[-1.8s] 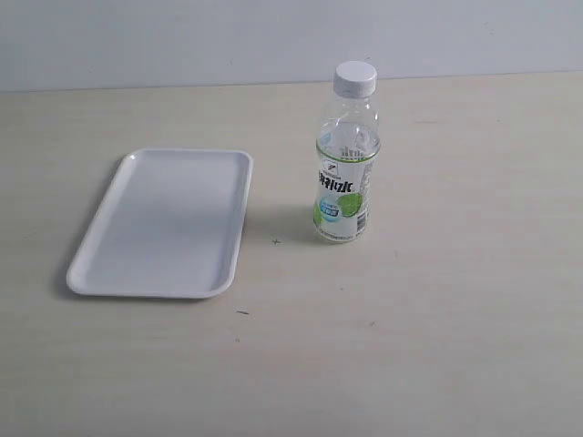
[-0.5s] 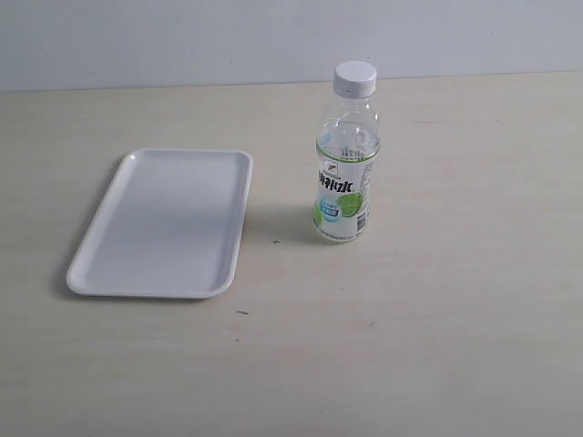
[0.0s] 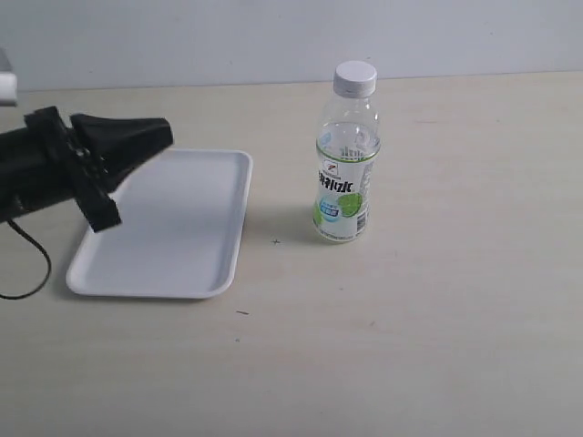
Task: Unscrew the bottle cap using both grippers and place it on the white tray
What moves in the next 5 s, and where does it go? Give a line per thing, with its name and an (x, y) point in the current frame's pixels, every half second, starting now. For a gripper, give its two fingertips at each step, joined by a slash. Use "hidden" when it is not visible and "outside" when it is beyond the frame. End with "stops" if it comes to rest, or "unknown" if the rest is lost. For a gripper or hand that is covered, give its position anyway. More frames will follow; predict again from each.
white bottle cap: (355, 79) (355, 79) (355, 79) (357, 80) (363, 86) (369, 91) (376, 104) (368, 106) (360, 104) (363, 99) (364, 96)
clear plastic bottle with lime label: (346, 164) (346, 164) (346, 164) (347, 165) (353, 170) (359, 176) (364, 188) (356, 190) (350, 188) (349, 183) (348, 180)
robot's left gripper: (174, 131)/(176, 133) (243, 138)/(279, 193) (290, 147)/(324, 200) (326, 165)/(359, 216) (350, 163)/(384, 216) (357, 172)/(379, 206) (369, 185)/(386, 225) (351, 183)/(368, 221) (352, 184)/(368, 222) (346, 179)/(364, 216) (347, 180)/(364, 217)
robot's right gripper: outside outside outside outside outside outside outside outside outside (430, 23)/(430, 23) (347, 86)/(394, 66)

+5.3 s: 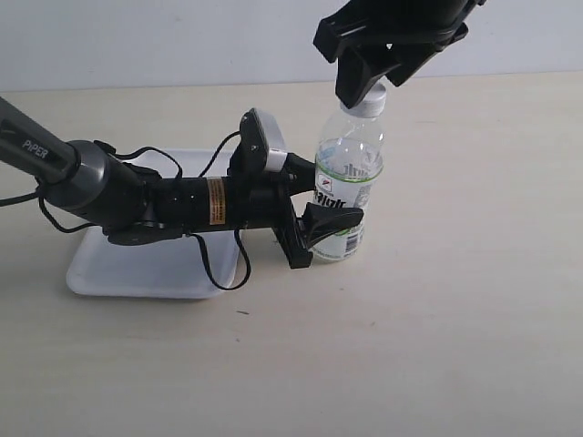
robot's right gripper: (342, 100)/(390, 80) (340, 110)/(387, 90) (341, 111)/(385, 91) (345, 113)/(382, 96) (346, 116)/(378, 94) (353, 122)/(367, 89) (365, 126)/(355, 87) (377, 125)/(344, 89) (376, 125)/(335, 89) (333, 119)/(370, 69) (316, 106)/(382, 81)

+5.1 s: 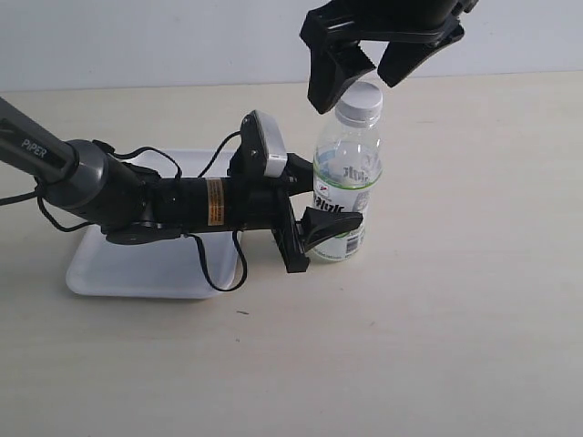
white bottle cap: (359, 101) (360, 101) (360, 102) (361, 102) (362, 101) (361, 100) (363, 96) (377, 69) hidden hidden hidden
clear plastic bottle with lime label: (346, 180) (346, 180) (346, 180) (347, 180) (347, 180) (347, 180) (347, 180) (347, 179) (341, 169) (339, 171) (339, 174)
robot's left gripper: (349, 183)/(364, 223) (349, 183)/(364, 223) (349, 182)/(364, 222) (348, 182)/(364, 222) (348, 182)/(364, 221) (348, 182)/(364, 222) (347, 182)/(364, 221) (348, 183)/(364, 221) (340, 173)/(362, 203) (341, 174)/(363, 212) (318, 172)/(341, 223)
robot's right gripper: (316, 105)/(382, 82) (328, 113)/(387, 88) (333, 111)/(384, 89) (339, 113)/(376, 97) (343, 115)/(375, 95) (358, 124)/(361, 87) (379, 119)/(351, 82) (397, 97)/(353, 70) outside outside outside

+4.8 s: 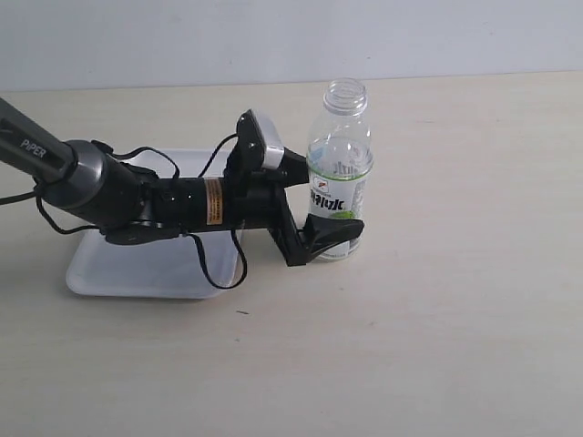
white bottle cap: hidden hidden hidden (195, 188) hidden hidden hidden hidden (170, 228) stops
robot's left gripper: (335, 172)/(363, 225) (295, 188)/(305, 224) (221, 165)/(221, 166) (132, 135)/(132, 135) (102, 122)/(102, 122) (102, 118)/(102, 118) (83, 122)/(83, 122) (79, 120)/(80, 120) (63, 129)/(64, 129) stops
robot's right gripper: outside outside (210, 43)/(239, 7) (173, 199)/(205, 173) (167, 215)/(198, 192) (129, 139)/(161, 115) (129, 183)/(157, 160) (150, 223)/(178, 204) (156, 236)/(184, 216) (153, 243)/(191, 215) (112, 141)/(161, 113)

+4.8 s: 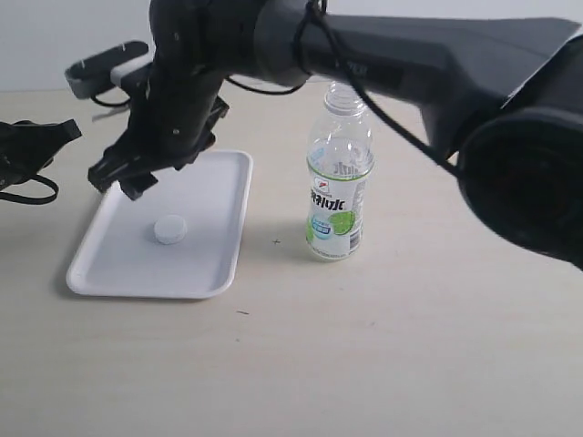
robot's left gripper: (63, 128)/(63, 128) (67, 122)/(67, 122) (85, 110)/(85, 109) (101, 98)/(101, 98) (131, 95)/(131, 96) (132, 97)/(133, 97) (133, 98)/(133, 98) outside outside outside outside
robot's right gripper: (132, 192)/(176, 164) (119, 76)/(140, 65) (170, 54)/(171, 54) outside outside outside stops

